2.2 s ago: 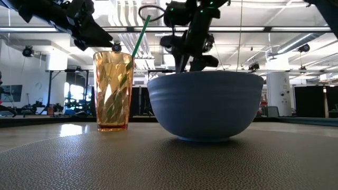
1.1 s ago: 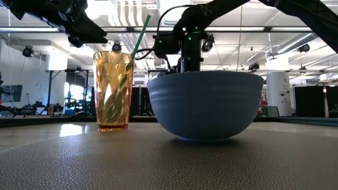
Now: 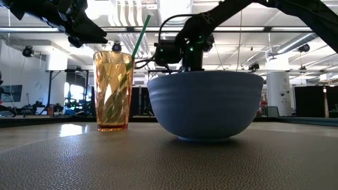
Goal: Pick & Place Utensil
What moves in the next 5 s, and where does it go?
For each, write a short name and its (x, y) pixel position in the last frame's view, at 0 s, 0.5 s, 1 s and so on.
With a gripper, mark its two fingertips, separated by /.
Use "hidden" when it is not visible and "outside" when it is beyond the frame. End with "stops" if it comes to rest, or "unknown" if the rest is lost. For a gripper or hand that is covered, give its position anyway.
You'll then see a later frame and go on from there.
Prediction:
metal spoon: hidden hidden hidden hidden hidden hidden (215, 46) (215, 33) (217, 15) (213, 6) (197, 4)
robot's left gripper: (104, 40)/(104, 34) (104, 40)/(104, 34) (103, 43)/(102, 37) (102, 44)/(102, 38) (101, 46)/(100, 41) (101, 37)/(101, 30) (104, 15)/(103, 5) (111, 5)/outside outside outside outside
robot's right gripper: (182, 118)/(193, 117) (186, 123)/(197, 122) (192, 125)/(198, 124) (197, 126)/(198, 126) (200, 121)/(200, 121) (207, 93)/(207, 93) (214, 55)/(214, 55) (215, 35)/(215, 35) (216, 19)/(216, 19) outside outside

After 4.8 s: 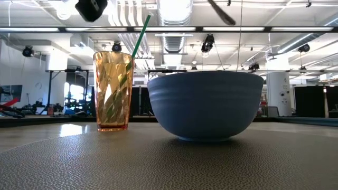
metal spoon: (209, 2) (179, 9) (156, 9) (145, 5) (140, 9) (136, 11) (131, 11) (129, 9) (129, 7) (127, 4) (125, 2)
robot's left gripper: outside outside (126, 9)/outside (127, 15)/outside (126, 21)/outside (125, 17)/(124, 15) (126, 16)/(126, 15) (127, 15)/(127, 14) (132, 9)/(132, 9) (132, 7)/(132, 7) (131, 1)/(131, 0)
robot's right gripper: outside (183, 9)/(183, 9) (162, 13)/(161, 13) (154, 10)/(154, 10) (153, 11)/(153, 11) (153, 10)/(153, 10) (154, 11)/(152, 9) (157, 10)/(152, 3) outside outside outside

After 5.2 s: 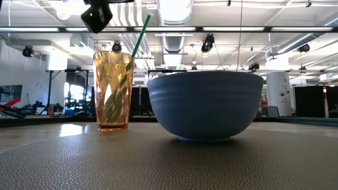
metal spoon: (125, 1) (125, 1) hidden hidden hidden (136, 0) (139, 1) (143, 1) (148, 3) (163, 5) (180, 4)
robot's right gripper: outside outside (247, 21)/(241, 19) outside outside outside outside outside outside outside outside

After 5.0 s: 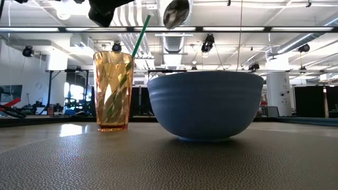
metal spoon: (180, 4) (193, 4) (197, 18) (191, 48) (181, 60) (180, 68) (182, 74) (184, 78) (185, 80) hidden hidden
robot's left gripper: outside outside outside outside outside stops
robot's right gripper: outside outside (193, 6)/(193, 6) (182, 37)/(182, 37) (168, 50)/(168, 50) (171, 65)/(171, 65) (171, 74)/(171, 74) (173, 76)/(173, 76) (171, 83)/(171, 83) (171, 84)/(171, 84) (172, 85)/(172, 89)

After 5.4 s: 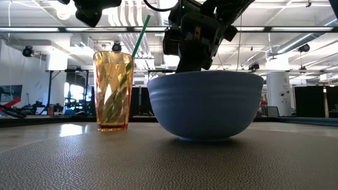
robot's left gripper: (118, 1)/outside (118, 1)/outside (117, 0)/outside outside outside outside outside (58, 6)/(58, 6) (52, 20)/(52, 20) (51, 27)/(51, 26) (68, 35)/(68, 35)
robot's right gripper: (173, 84)/(173, 91) (174, 79)/(175, 87) (177, 64)/(177, 72) (186, 24)/(184, 33) outside outside outside (245, 0)/(244, 2) (250, 16)/(249, 17) (261, 32)/(259, 33) (267, 43)/(266, 45)

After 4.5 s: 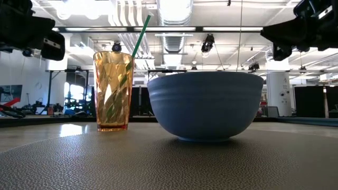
robot's left gripper: (51, 27)/(51, 26) (68, 35)/(68, 35) stops
robot's right gripper: (261, 32)/(259, 33) (267, 43)/(266, 45) (268, 56)/(267, 57) (268, 60)/(266, 62) stops

